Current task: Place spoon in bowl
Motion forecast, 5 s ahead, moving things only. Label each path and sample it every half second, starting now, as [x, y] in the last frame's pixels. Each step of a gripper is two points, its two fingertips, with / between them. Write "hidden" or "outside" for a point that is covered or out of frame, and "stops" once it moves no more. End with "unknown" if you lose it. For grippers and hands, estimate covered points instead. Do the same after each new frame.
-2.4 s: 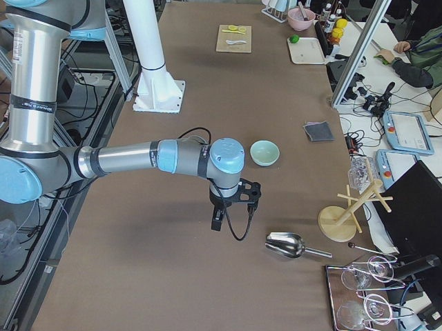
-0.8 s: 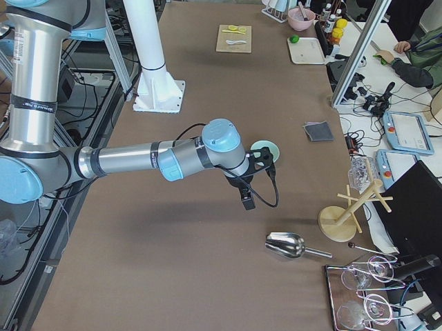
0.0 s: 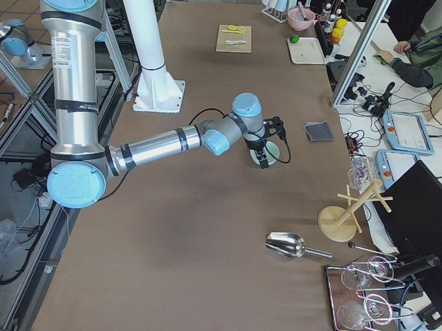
light green bowl: [264, 153] [264, 153] [264, 149] [264, 135] [257, 108] [250, 93] [245, 93] stops
left gripper: [265, 168]/[263, 161] [264, 170]/[263, 163] [262, 165]/[261, 159] [258, 149]/[258, 145] [249, 118]/[249, 115] [248, 103]/[247, 100] [256, 106]/[254, 103] [265, 119]/[263, 116] [270, 159]/[268, 156] [267, 169]/[266, 166] [264, 178]/[263, 174]
right gripper: outside outside outside outside outside outside outside [249, 22]/[250, 20] [245, 37]/[245, 34] [243, 40]/[243, 37] [242, 42]/[242, 39]

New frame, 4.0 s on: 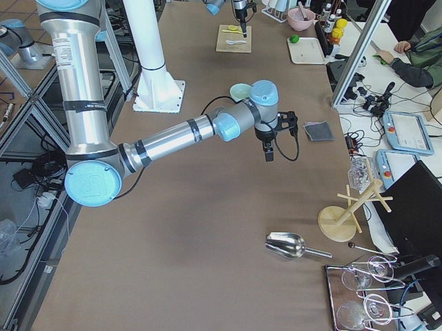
white spoon: [235, 42] [235, 42] [235, 42] [235, 42] [238, 45] [241, 48] [244, 54] [245, 72] [246, 83] [246, 88] [246, 92]
left gripper: [270, 161]/[269, 158] [267, 170]/[266, 166] [264, 178]/[263, 174] [261, 186]/[260, 182] [260, 187]/[259, 183] [260, 188]/[259, 184] [259, 188]/[259, 184] [258, 189]/[258, 185] [257, 191]/[257, 187] [256, 193]/[255, 189] [250, 200]/[250, 196]
right gripper: [245, 38]/[245, 35] [243, 40]/[243, 37] [242, 42]/[242, 39] [240, 44]/[240, 41] [243, 47]/[243, 44] [246, 50]/[246, 48] [250, 55]/[250, 53] [251, 73]/[251, 70] [250, 71]/[250, 69] [248, 51]/[248, 48] [247, 37]/[247, 34]

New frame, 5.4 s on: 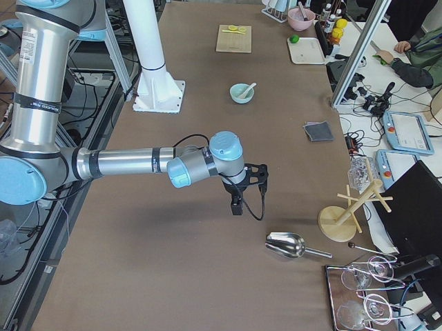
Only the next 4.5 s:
left gripper: [237, 215]/[238, 211] [230, 220]/[231, 216] [224, 225]/[225, 221] [219, 229]/[220, 225] [217, 230]/[219, 226] stops

